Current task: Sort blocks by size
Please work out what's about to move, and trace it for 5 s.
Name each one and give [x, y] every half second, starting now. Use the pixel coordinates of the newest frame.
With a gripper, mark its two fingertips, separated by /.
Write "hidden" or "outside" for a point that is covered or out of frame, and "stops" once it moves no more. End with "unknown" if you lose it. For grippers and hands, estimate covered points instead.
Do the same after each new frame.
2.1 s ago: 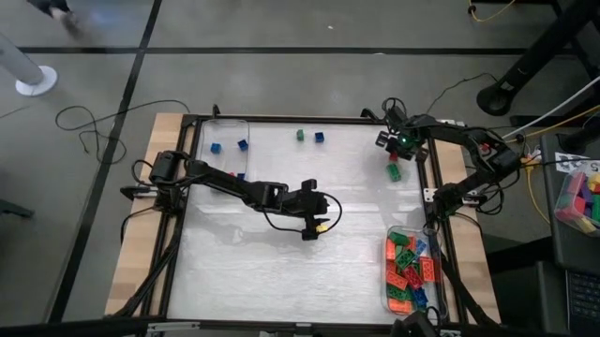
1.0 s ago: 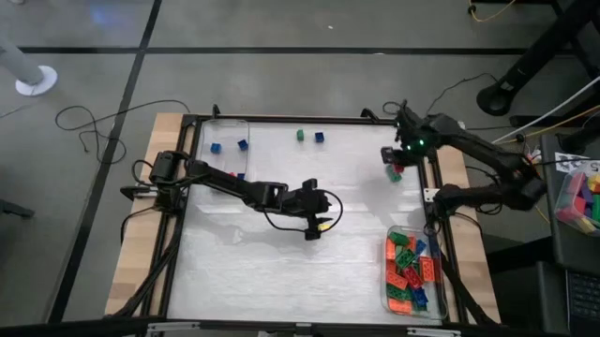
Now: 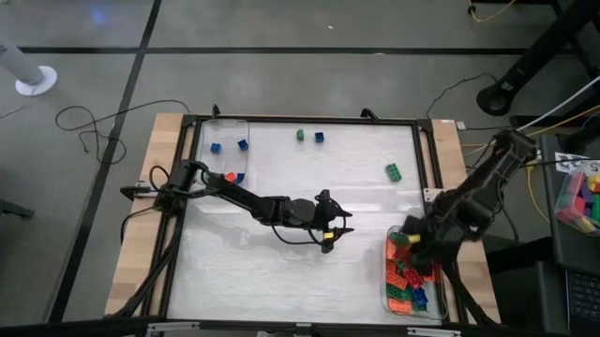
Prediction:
large red brick: [404, 254] [405, 264] [403, 271] [397, 269] [397, 268] [397, 268] [397, 269] [395, 267] [396, 269] [395, 272] [395, 274]
robot's left gripper: [353, 217]/[354, 229] [353, 217]/[354, 229] [364, 223]/[365, 236] [391, 238]/[392, 252] [393, 246]/[393, 260] [390, 250]/[389, 264] [389, 251]/[388, 265] [389, 249]/[389, 263] [388, 251]/[388, 264] [390, 250]/[390, 264] [393, 245]/[393, 260]
robot's right gripper: [404, 257]/[406, 253] [413, 275]/[415, 264] [412, 277]/[416, 263] [399, 274]/[403, 260] [398, 272]/[402, 258] [397, 271]/[401, 257] [401, 275]/[405, 261] [395, 270]/[399, 255] [400, 274]/[404, 260] [406, 273]/[409, 259] [396, 260]/[400, 246]

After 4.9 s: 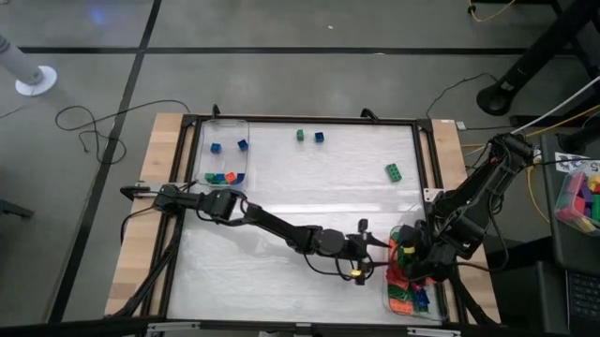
large green brick: [394, 172] [394, 172] [394, 172] [394, 172] [394, 172] [394, 172] [400, 176] [410, 182] [413, 188] [415, 190] [411, 188]
robot's left gripper: [393, 248]/[392, 262] [370, 216]/[370, 229] [332, 177]/[335, 189] [298, 158]/[303, 168] [294, 158]/[299, 168] [294, 159]/[299, 169] [294, 159]/[299, 169] [298, 147]/[305, 157] [306, 135]/[313, 142] [305, 129]/[312, 136] [303, 127]/[311, 133]
robot's right gripper: [399, 266]/[403, 252] [396, 211]/[405, 198] [401, 181]/[413, 171] [391, 165]/[403, 160] [387, 171]/[399, 164] [389, 174]/[400, 169] [394, 176]/[400, 173] [410, 183]/[416, 179] [409, 188]/[413, 186] [412, 193]/[413, 190] [410, 193]/[410, 189]

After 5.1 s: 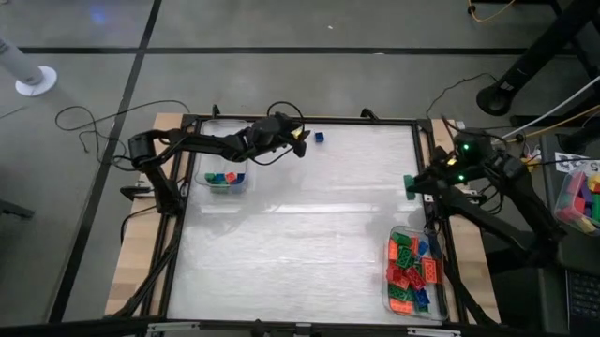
large green brick: [410, 187] [401, 198] [405, 220] hidden hidden hidden hidden [413, 256] stops
robot's right gripper: [407, 190]/[407, 186] [399, 202]/[397, 197] [406, 225]/[405, 219] [407, 248]/[408, 240] [410, 259]/[411, 249] [409, 259]/[411, 249] [412, 259]/[413, 249] [390, 209]/[390, 197] [383, 206]/[383, 195] stops

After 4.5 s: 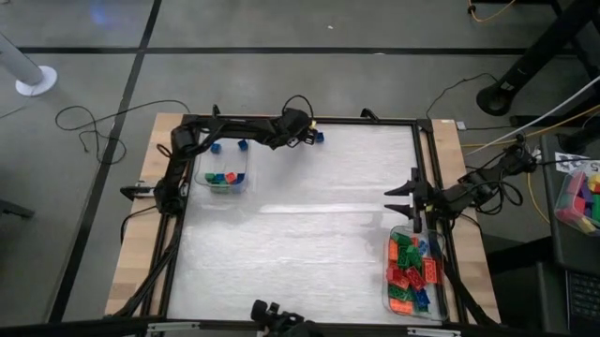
robot's left gripper: [294, 126]/[303, 129] [294, 127]/[304, 130] [296, 131]/[306, 134] [295, 134]/[304, 135] [292, 132]/[302, 133] [294, 133]/[299, 133] [304, 132]/[307, 132] [268, 131]/[272, 133] [226, 148]/[234, 150] [255, 135]/[265, 137] [319, 124]/[324, 128]
robot's right gripper: [384, 206]/[384, 195] [384, 206]/[384, 195] [384, 207]/[384, 195] [385, 212]/[384, 201] [385, 212]/[384, 201] [385, 212]/[384, 201] [385, 212]/[384, 201] [394, 200]/[393, 189] [392, 203]/[391, 192] stops

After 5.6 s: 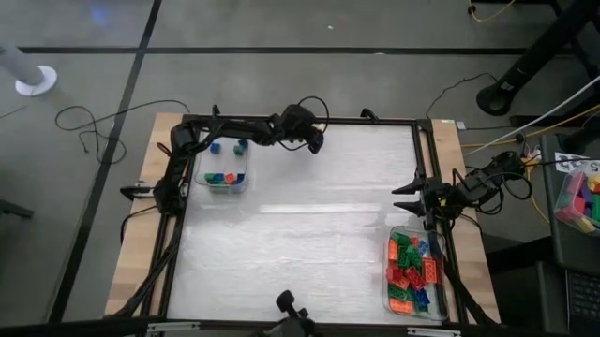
small blue block: hidden hidden [320, 137] [320, 137] [320, 137] hidden hidden hidden [304, 159] stops
robot's left gripper: [321, 132]/[321, 132] [320, 133]/[320, 133] [324, 116]/[324, 116] [312, 129]/[313, 129] [305, 135]/[305, 135] [299, 137]/[299, 137] [300, 139]/[300, 139] [291, 145]/[292, 146] [288, 157]/[289, 159] [300, 154]/[304, 164] [303, 155]/[307, 166]
robot's right gripper: [393, 205]/[391, 194] [391, 191]/[392, 180] [377, 170]/[381, 162] [346, 150]/[350, 145] [319, 133]/[325, 129] [321, 130]/[328, 126] [314, 144]/[320, 140] [301, 151]/[306, 146] [319, 127]/[325, 121] [338, 124]/[344, 118] [351, 140]/[356, 132]

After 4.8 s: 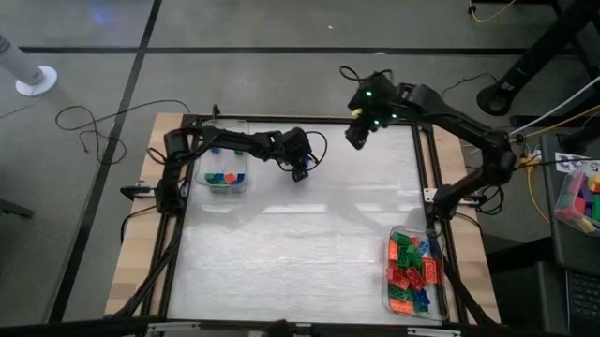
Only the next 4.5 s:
small blue block: [304, 161] hidden hidden hidden hidden hidden hidden [218, 140] stops
robot's left gripper: [303, 155]/[307, 166] [305, 155]/[307, 162] [304, 151]/[306, 158] [250, 148]/[254, 154] [220, 157]/[227, 165] [219, 155]/[226, 163] [233, 172]/[235, 181] [244, 179]/[246, 189] [240, 176]/[241, 186] [235, 178]/[236, 188]
robot's right gripper: [346, 133]/[351, 126] [360, 160]/[362, 150] [368, 190]/[368, 179] [378, 195]/[377, 186] [380, 200]/[379, 190] stops

